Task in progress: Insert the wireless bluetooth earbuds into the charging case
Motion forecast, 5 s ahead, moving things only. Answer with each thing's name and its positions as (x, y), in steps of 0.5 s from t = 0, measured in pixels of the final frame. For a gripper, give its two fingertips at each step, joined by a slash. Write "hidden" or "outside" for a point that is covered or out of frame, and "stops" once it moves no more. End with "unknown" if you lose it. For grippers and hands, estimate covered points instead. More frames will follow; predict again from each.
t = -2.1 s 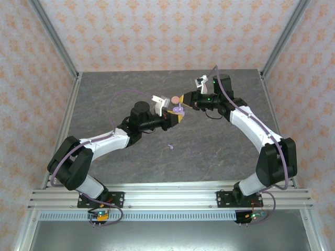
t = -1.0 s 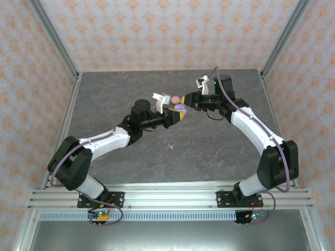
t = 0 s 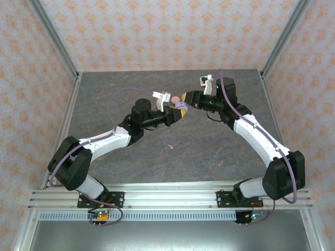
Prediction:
purple charging case: (182, 107) (182, 106) (183, 105) (183, 107) (184, 109) (179, 111) (172, 112) (165, 113) (162, 114) stops
purple earbud: (183, 104) (183, 103) (184, 102) (185, 105) (185, 107) (181, 109) (174, 110) (167, 111) (163, 112) stops
robot's left gripper: (183, 110)/(184, 111) (184, 109)/(185, 109) (184, 107)/(185, 107) (184, 107)/(186, 108) (185, 112)/(187, 113) (180, 116)/(182, 117) (172, 114)/(174, 116) (164, 115)/(167, 117) (161, 117)/(164, 118) stops
robot's right gripper: (183, 97)/(185, 98) (183, 97)/(185, 98) (184, 98)/(186, 98) (185, 100)/(187, 100) (184, 104)/(188, 105) (192, 102)/(199, 103) (191, 124)/(199, 125) (175, 141)/(182, 141) (169, 147)/(175, 147) (170, 147)/(177, 145) (179, 145)/(185, 142)

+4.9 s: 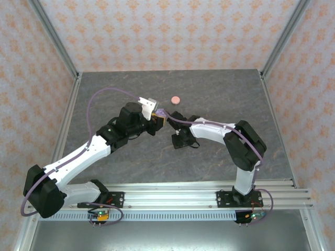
robot's right gripper: (178, 145)/(185, 143) (180, 142)/(187, 140) (184, 146)/(185, 145) (185, 146)/(185, 146) (184, 140)/(184, 140) (184, 138)/(185, 138) (178, 139)/(185, 139) (178, 139)/(183, 139) (178, 141)/(184, 140) (180, 141)/(184, 140) (181, 140)/(184, 140)

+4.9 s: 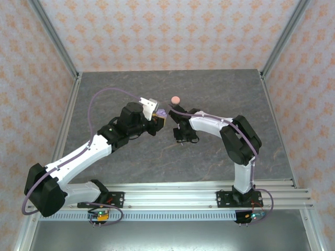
purple charging case: (162, 114) (163, 119) (165, 120) (168, 120) (173, 119) (177, 118) (179, 117) stops
purple earbud: (163, 112) (165, 117) (166, 118) (169, 118) (174, 118) (178, 116) (181, 116) (182, 115) (181, 113) hidden hidden
purple earbud: (182, 143) (184, 140) (182, 132) (180, 124) (180, 116) (179, 112) (179, 113) stops
robot's left gripper: (161, 118)/(164, 119) (163, 121)/(166, 122) (165, 124)/(168, 125) (168, 123)/(171, 124) (173, 123)/(175, 124) (178, 122)/(180, 123) (180, 122)/(182, 123) (182, 118)/(183, 119) stops
robot's right gripper: (181, 141)/(184, 140) (182, 138)/(185, 139) (183, 131)/(186, 131) (183, 118)/(185, 119) (181, 113)/(183, 113) (180, 107)/(182, 108) (180, 106)/(182, 106) (179, 106)/(181, 107) (180, 108)/(182, 108) (180, 110)/(182, 110) (179, 111)/(182, 111)

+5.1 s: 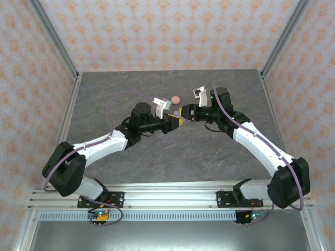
purple charging case: (179, 116) (178, 116) (178, 117) (179, 119) (182, 122) (183, 123) (184, 124) hidden hidden hidden (172, 129)
purple earbud: (177, 113) (176, 114) (176, 115) (177, 117) (180, 121) (180, 122) hidden hidden hidden hidden hidden
robot's left gripper: (180, 118)/(182, 120) (180, 119)/(182, 121) (179, 120)/(181, 121) (179, 122)/(181, 123) (182, 126)/(183, 128) (183, 125)/(184, 127) (184, 127)/(185, 129) (180, 122)/(183, 123) (175, 128)/(177, 128) (170, 131)/(176, 131) (160, 126)/(172, 126)
robot's right gripper: (179, 111)/(182, 111) (178, 113)/(183, 113) (181, 113)/(187, 113) (191, 111)/(195, 112) (188, 116)/(190, 117) (184, 119)/(186, 120) (187, 116)/(188, 116) (200, 117)/(203, 117) (202, 117)/(206, 118) (203, 118)/(207, 119) (208, 118)/(215, 120)

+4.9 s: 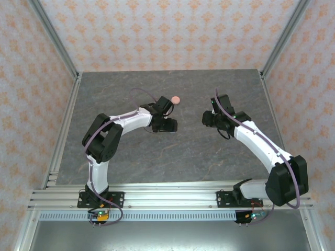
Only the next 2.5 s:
robot's left gripper: (163, 129)/(174, 129) (137, 116)/(150, 116) (109, 114)/(126, 115) (103, 118)/(121, 119) stops
robot's right gripper: (206, 118)/(212, 119) (220, 117)/(231, 118) (227, 114)/(238, 116) (226, 118)/(237, 120) (229, 115)/(240, 118) (226, 115)/(243, 119)

